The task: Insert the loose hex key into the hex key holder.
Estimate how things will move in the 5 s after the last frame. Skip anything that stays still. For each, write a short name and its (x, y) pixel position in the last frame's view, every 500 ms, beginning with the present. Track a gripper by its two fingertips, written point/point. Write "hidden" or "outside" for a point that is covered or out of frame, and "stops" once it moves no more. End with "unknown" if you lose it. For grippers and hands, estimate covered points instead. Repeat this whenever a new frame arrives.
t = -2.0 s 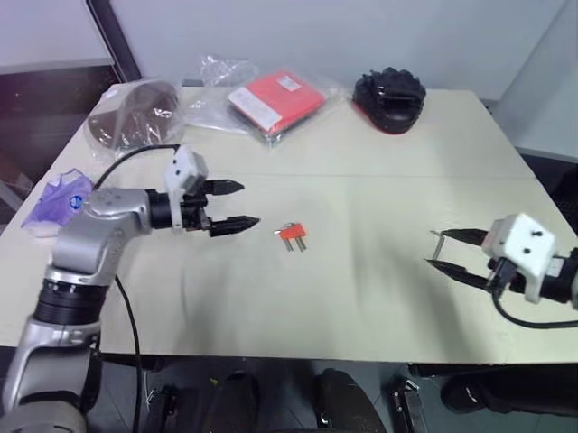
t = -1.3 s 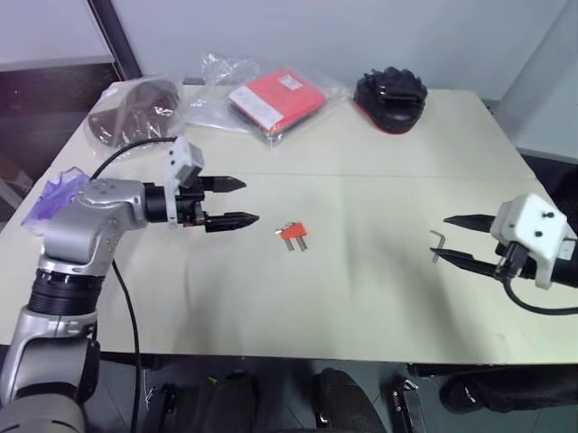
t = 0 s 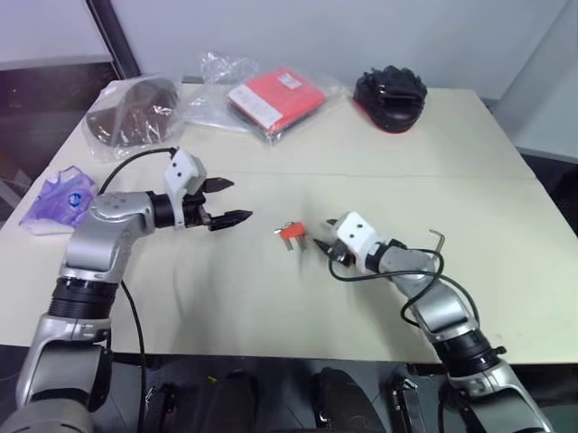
orange hex key holder with keys: (292, 234) (290, 234) (280, 235) (278, 235) (275, 232) (272, 227) (267, 227) (262, 227) (260, 227) (261, 225) (273, 213)
silver L-shaped hex key: (438, 244) (435, 243) (433, 241) (430, 240) (429, 240) (430, 240) (426, 238) (421, 236) (421, 236) (422, 237) (429, 240)
left gripper: (235, 183)/(253, 212) (234, 183)/(253, 213) (234, 185)/(253, 215) (238, 184)/(257, 214) (242, 181)/(262, 211) (248, 177)/(268, 207) (248, 178)/(268, 209) (248, 180)/(268, 211) (245, 182)/(265, 212) (243, 181)/(264, 211) (252, 174)/(271, 204)
right gripper: (312, 238)/(326, 221) (301, 241)/(315, 224) (276, 252)/(299, 222) (278, 245)/(299, 220) (280, 241)/(297, 224) (286, 235)/(296, 233) (277, 236)/(287, 224) (267, 235)/(283, 216) (260, 236)/(274, 218) (260, 231)/(270, 218) (277, 219)/(283, 207)

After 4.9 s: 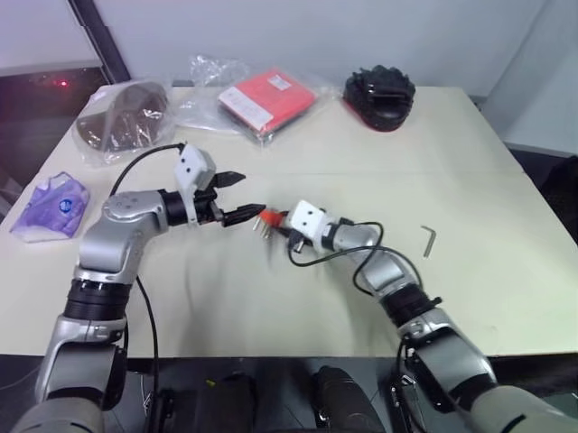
orange hex key holder with keys: (269, 220) (290, 185) (312, 150) (309, 160) (303, 172) (304, 175) (307, 174) (310, 172) (313, 173) (315, 170) (310, 170)
left gripper: (247, 176)/(266, 206) (274, 167)/(290, 198) (302, 158)/(313, 189) (304, 155)/(314, 188) (304, 152)/(313, 187) (305, 165)/(312, 181) (307, 168)/(314, 178) (310, 167)/(317, 177) (312, 168)/(319, 178) (314, 167)/(321, 176) (308, 168)/(316, 175)
right gripper: (272, 226)/(278, 214) (297, 193)/(300, 178) (322, 161)/(322, 142) (320, 172)/(319, 152) (315, 183)/(313, 164) (316, 184)/(314, 165) (319, 181)/(317, 161) (322, 180)/(321, 160) (325, 180)/(324, 160) (322, 198)/(322, 169) (368, 215)/(386, 195)

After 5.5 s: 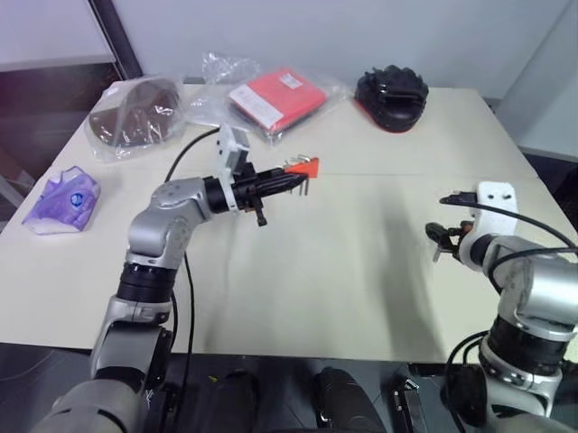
orange hex key holder with keys: (303, 171) (303, 171) (302, 170) (302, 170) (310, 164) (311, 156) (311, 153) (311, 153) (311, 152) (310, 151) (313, 157)
silver L-shaped hex key: (439, 244) hidden hidden hidden (364, 76) (338, 97) (327, 106) (328, 111) (326, 116) (323, 135) (323, 157)
left gripper: (301, 170)/(308, 176) (301, 169)/(308, 175) (301, 168)/(308, 175) (300, 168)/(307, 174) (309, 162)/(317, 168) (311, 153)/(318, 159) (311, 151)/(318, 157) (311, 151)/(318, 157) (311, 150)/(318, 156) (310, 148)/(317, 155) (313, 153)/(321, 160)
right gripper: (427, 229)/(466, 226) (430, 235)/(460, 231) (433, 237)/(452, 235) (436, 240)/(443, 239) (377, 98)/(385, 96) (338, 87)/(345, 84) (327, 96)/(334, 94) (327, 102)/(334, 99) (325, 106)/(332, 104) (334, 149)/(352, 140) (359, 189)/(386, 179)

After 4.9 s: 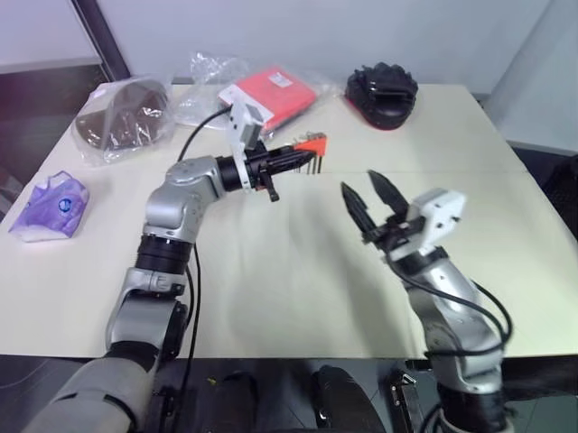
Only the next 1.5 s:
orange hex key holder with keys: (310, 150) (332, 209) (333, 235) (326, 239)
silver L-shaped hex key: (320, 150) (341, 211) (342, 237) (336, 240)
left gripper: (310, 147)/(317, 153) (332, 206)/(339, 211) (333, 231)/(340, 235) (295, 219)/(314, 232)
right gripper: (341, 182)/(368, 170) (389, 204)/(418, 195) (389, 215)/(418, 207) (382, 228)/(410, 216)

